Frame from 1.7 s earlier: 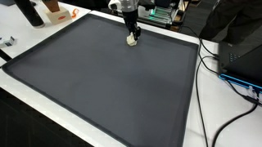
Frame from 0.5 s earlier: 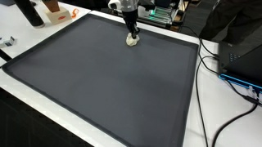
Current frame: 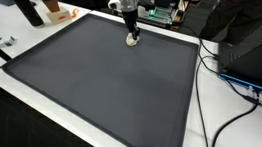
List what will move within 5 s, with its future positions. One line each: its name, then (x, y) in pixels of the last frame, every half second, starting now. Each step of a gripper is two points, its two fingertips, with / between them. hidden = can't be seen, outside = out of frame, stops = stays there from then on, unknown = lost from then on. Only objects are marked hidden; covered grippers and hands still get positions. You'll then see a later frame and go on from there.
gripper: (132, 36)/(135, 40) (130, 33)/(137, 41) (127, 30)/(136, 39) (122, 23)/(135, 31) (126, 22)/(143, 29) (134, 29)/(151, 32) (140, 37)/(154, 36) (143, 40)/(156, 38) (145, 42)/(156, 39) (144, 42)/(154, 39) (143, 41)/(153, 37)

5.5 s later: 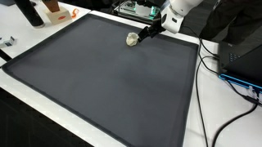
gripper: (139, 41)/(150, 37) (127, 37)/(142, 35) (118, 33)/(135, 35) (112, 28)/(128, 32) (111, 26)/(123, 31) (117, 23)/(124, 30) (122, 24)/(124, 31) (125, 27)/(120, 33) (127, 29)/(119, 34) (128, 29)/(122, 34) (129, 29)/(124, 34)

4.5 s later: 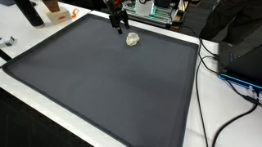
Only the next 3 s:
gripper: (128, 29)/(122, 34) (129, 29)/(123, 34) (129, 30)/(124, 34) (127, 30)/(125, 34) (124, 26)/(126, 31) (122, 18)/(129, 24) (123, 8)/(134, 14)

